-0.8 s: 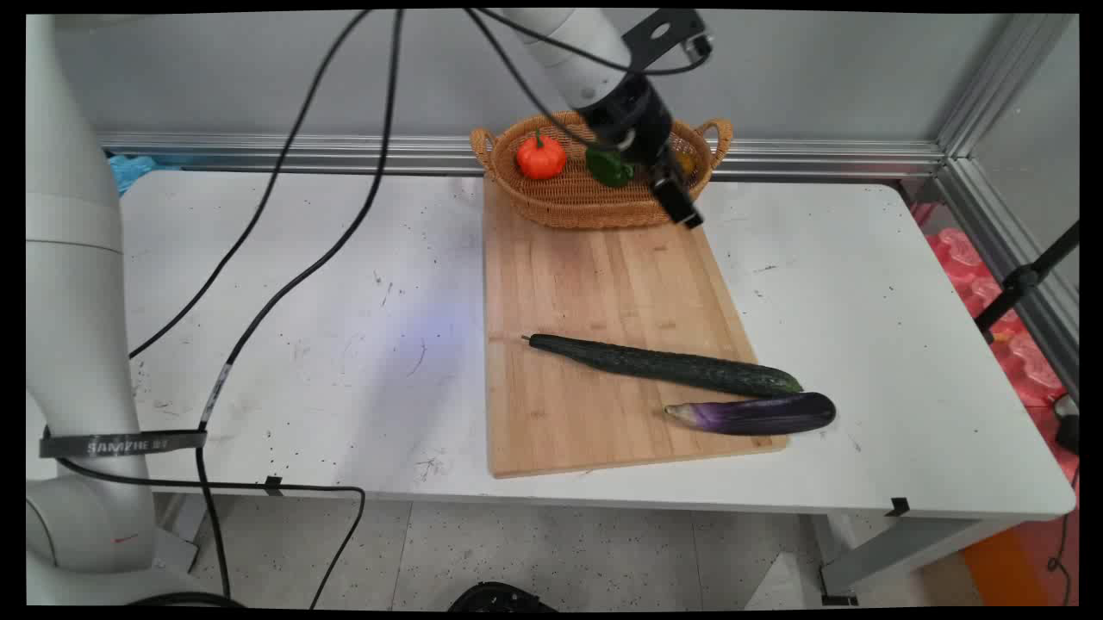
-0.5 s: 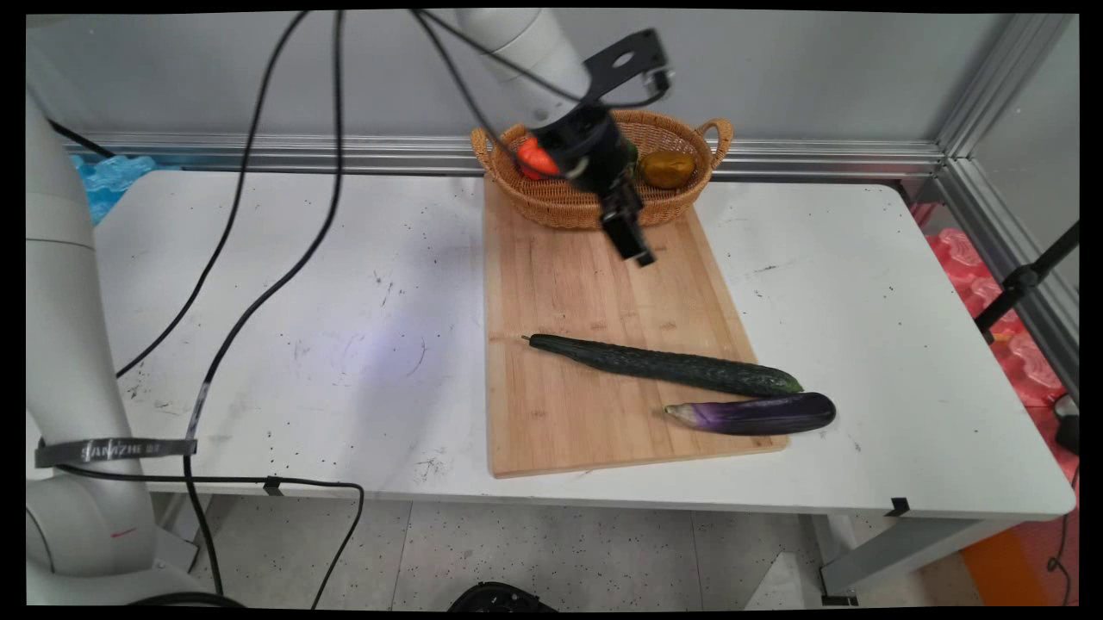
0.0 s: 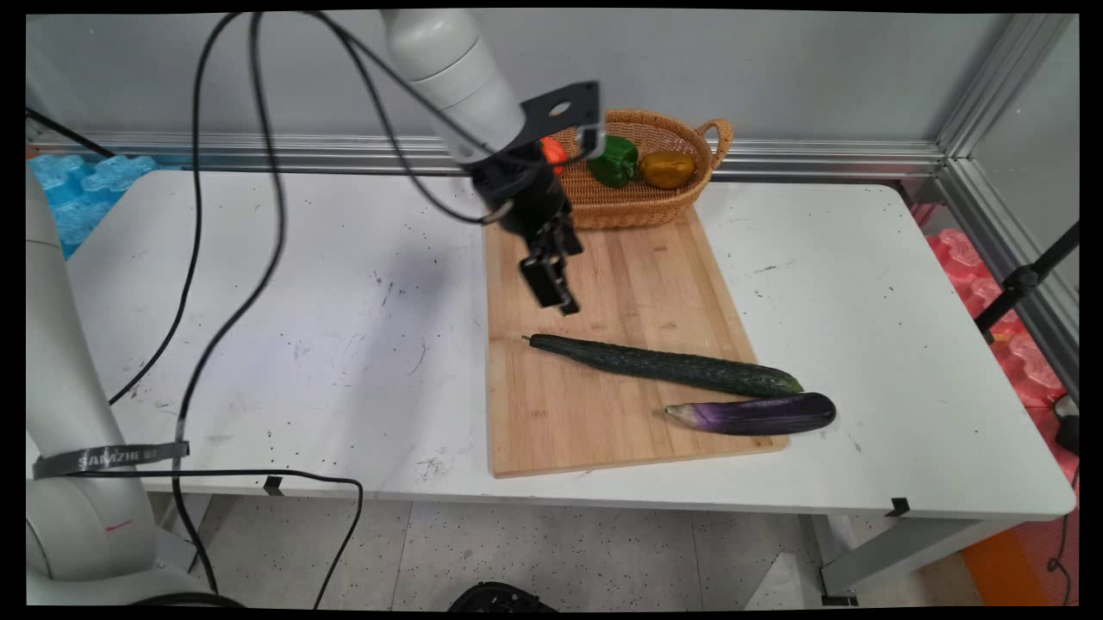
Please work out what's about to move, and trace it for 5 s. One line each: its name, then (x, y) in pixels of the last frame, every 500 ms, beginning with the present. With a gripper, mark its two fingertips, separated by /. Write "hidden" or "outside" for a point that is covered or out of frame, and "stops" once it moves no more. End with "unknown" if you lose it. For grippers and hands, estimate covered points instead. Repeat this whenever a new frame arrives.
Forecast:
green cucumber: (674, 367) (674, 367) (674, 367) (674, 367) (674, 367) (674, 367) (674, 367) (675, 362) (683, 332) (690, 266) (681, 214)
robot gripper: (570, 312)/(577, 251) (530, 334)/(545, 272) (562, 347)/(578, 284) (600, 358)/(616, 295) (623, 370)/(640, 307) (635, 382)/(651, 321) (644, 386)/(658, 334) (650, 377)/(657, 345) (663, 345)/(666, 320) (668, 280)/(670, 255) (659, 228)/(661, 205)

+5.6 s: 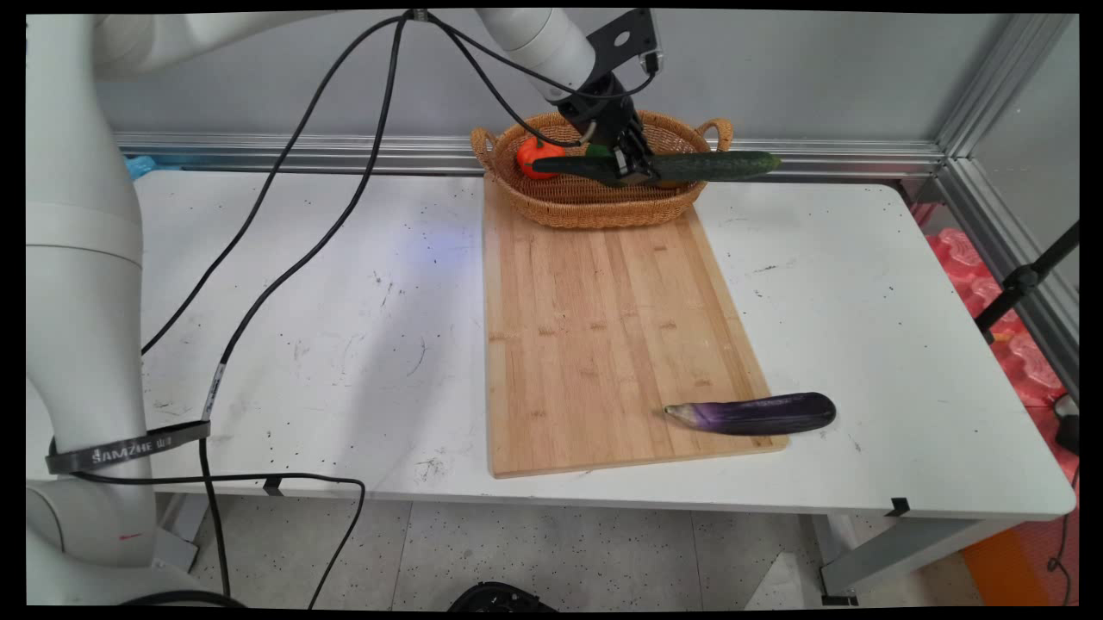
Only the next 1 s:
green cucumber: (662, 165) (649, 169) (639, 170)
robot gripper: (643, 179)/(645, 158) (630, 182)/(633, 160) (621, 184)/(626, 161)

